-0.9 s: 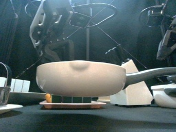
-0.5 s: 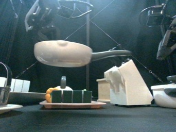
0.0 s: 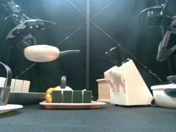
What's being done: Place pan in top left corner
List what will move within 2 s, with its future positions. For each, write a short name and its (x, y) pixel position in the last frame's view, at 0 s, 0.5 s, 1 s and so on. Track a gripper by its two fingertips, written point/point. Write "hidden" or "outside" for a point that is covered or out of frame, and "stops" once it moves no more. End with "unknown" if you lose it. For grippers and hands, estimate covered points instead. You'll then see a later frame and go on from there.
beige pan with gray handle: (45, 53) (38, 70) (37, 86) hidden hidden
left gripper: (30, 52)/(34, 51) (26, 70)/(29, 69) (24, 86)/(27, 85) (25, 91)/(29, 90) (26, 96)/(30, 95)
right gripper: (157, 60)/(162, 61) (153, 63)/(157, 64) stops

